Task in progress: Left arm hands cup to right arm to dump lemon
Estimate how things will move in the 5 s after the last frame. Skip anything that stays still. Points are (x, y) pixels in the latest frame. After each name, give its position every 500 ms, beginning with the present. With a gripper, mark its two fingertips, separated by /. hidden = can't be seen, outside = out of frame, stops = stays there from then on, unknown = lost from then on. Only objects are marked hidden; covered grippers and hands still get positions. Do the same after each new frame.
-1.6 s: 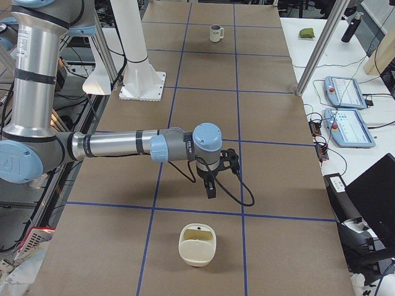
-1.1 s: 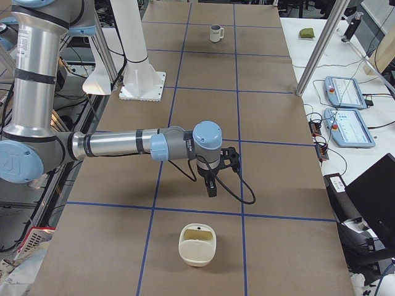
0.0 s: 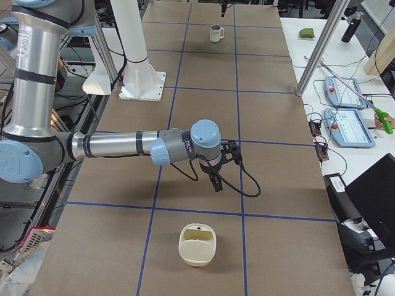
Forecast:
white mug: (216, 33) (216, 33) (216, 33) (220, 35) (225, 37) hidden hidden hidden (244, 72) (245, 70) (245, 66)
robot's left gripper: (224, 14)/(222, 19) (222, 21)/(220, 26) (218, 26)/(217, 30) (218, 29)/(218, 29) (224, 33)/(224, 33) (228, 42)/(228, 42) (233, 55)/(233, 55) (234, 61)/(235, 61) (239, 66)/(239, 66) (242, 65)/(242, 65) (241, 58)/(241, 59)
robot's right gripper: (210, 168)/(217, 188) (209, 167)/(217, 186) (209, 164)/(216, 183) (210, 163)/(218, 182) (211, 160)/(220, 179) (223, 136)/(232, 153) (239, 109)/(248, 124) (242, 91)/(250, 103) (234, 75)/(240, 86) (222, 69)/(227, 78) (214, 67)/(218, 76)

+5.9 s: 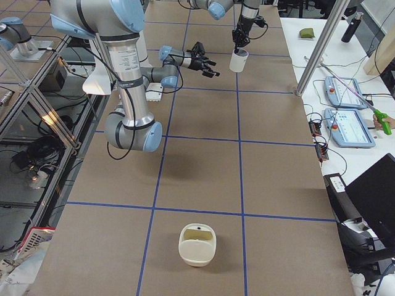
white mug: (238, 60) (235, 63) (231, 63) (228, 63) (225, 65) (223, 66) (222, 66) (221, 67) (222, 74) (222, 81) (220, 102)
robot's left gripper: (235, 54)/(235, 55) (231, 57)/(231, 58) (227, 55)/(228, 56) (225, 56)/(225, 56) (221, 58)/(222, 59) (219, 59)/(220, 60) (219, 59)/(219, 60) (218, 59)/(218, 60) (219, 49)/(226, 55) (227, 36)/(237, 42) (231, 30)/(240, 36)
robot's right gripper: (216, 65)/(219, 75) (217, 65)/(220, 73) (219, 65)/(222, 74) (220, 64)/(223, 74) (220, 65)/(223, 74) (220, 66)/(224, 75) (221, 66)/(224, 75) (221, 67)/(224, 75) (221, 67)/(224, 75) (222, 71)/(224, 81) (225, 104)/(226, 117)

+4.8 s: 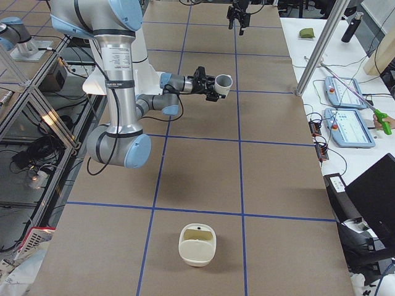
white mug: (223, 84) (216, 122) (210, 159) (203, 196) (196, 206) (190, 215) (194, 214) (197, 214) (199, 214) (198, 216) (196, 219)
yellow lemon: hidden hidden hidden (202, 196) (196, 206) (190, 216) hidden hidden hidden hidden (194, 238)
robot's left gripper: (231, 32)/(240, 37) (230, 30)/(239, 36) (229, 32)/(237, 38) (225, 36)/(233, 42) (225, 34)/(232, 40) (225, 34)/(232, 40) (225, 34)/(232, 40) (225, 33)/(232, 39) (224, 32)/(232, 38) (226, 31)/(233, 37) (226, 28)/(234, 34)
robot's right gripper: (224, 86)/(226, 97) (225, 124)/(227, 138) (217, 164)/(218, 182) (206, 186)/(205, 205) (196, 201)/(193, 220) (196, 200)/(193, 217) (201, 198)/(197, 211) (206, 199)/(202, 210) (207, 205)/(203, 211) (206, 207)/(202, 208) (204, 214)/(200, 210)

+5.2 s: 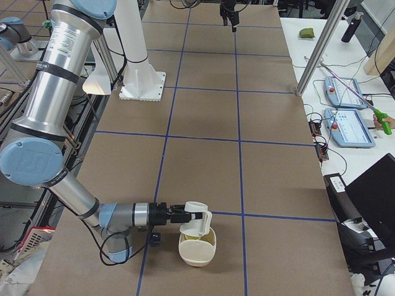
white mug: (196, 220) (201, 211) (206, 203) (213, 190) (226, 166) (240, 143) (241, 114) (234, 82) (228, 73) (224, 68) (223, 67)
robot's left gripper: (226, 28)/(234, 34) (226, 27)/(234, 33) (226, 26)/(234, 32) (224, 27)/(232, 33) (223, 27)/(230, 32) (223, 26)/(230, 32) (219, 31)/(226, 37) (215, 38)/(221, 45) (219, 45)/(222, 52) (221, 47)/(224, 56) (222, 52)/(225, 61)
robot's right gripper: (203, 215)/(200, 210) (205, 213)/(202, 207) (209, 204)/(206, 201) (220, 185)/(214, 189) (233, 163)/(227, 175) (243, 137)/(241, 153) (245, 106)/(246, 120) (236, 81)/(235, 92) (230, 71)/(230, 80) (226, 69)/(226, 78) (226, 68)/(226, 77)

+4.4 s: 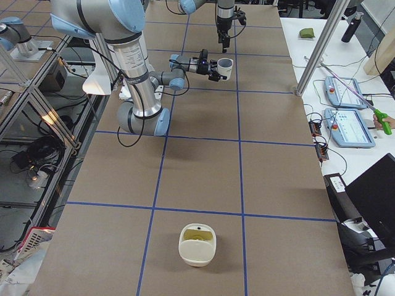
white mug: (225, 68) (223, 67) (223, 66) (223, 65) (223, 64) (224, 63) (225, 62) (230, 50) (228, 42) (223, 36) (218, 29)
robot's left gripper: (220, 46)/(224, 54) (222, 51)/(226, 60) (221, 55)/(224, 62) (221, 56)/(223, 61) (221, 57)/(223, 61) (222, 58)/(222, 59) (224, 54)/(224, 55) (230, 42)/(230, 42) (227, 32)/(227, 33) (222, 24)/(222, 24) (218, 23)/(218, 24)
robot's right gripper: (227, 69)/(227, 78) (226, 68)/(226, 77) (226, 65)/(226, 74) (226, 65)/(226, 73) (226, 65)/(226, 74) (225, 67)/(225, 76) (224, 73)/(224, 83) (223, 82)/(223, 92) (234, 92)/(236, 102) (242, 109)/(246, 121) (244, 133)/(252, 148)

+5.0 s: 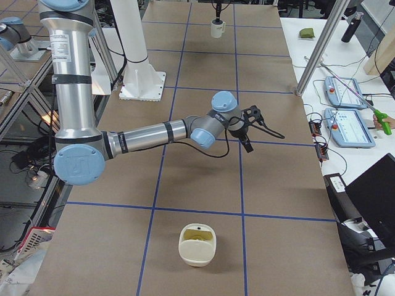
robot's left gripper: (218, 23)/(218, 23) (217, 24)/(217, 25) (216, 26)/(216, 26) (216, 25)/(216, 27) (221, 13)/(221, 19) outside/(224, 2) outside stops
robot's right gripper: (243, 134)/(251, 149) (232, 147)/(239, 164) (231, 148)/(238, 165) (232, 148)/(239, 165) (232, 153)/(237, 172) (218, 175)/(224, 195) (206, 185)/(212, 205) (209, 180)/(215, 201) (211, 177)/(216, 198) stops

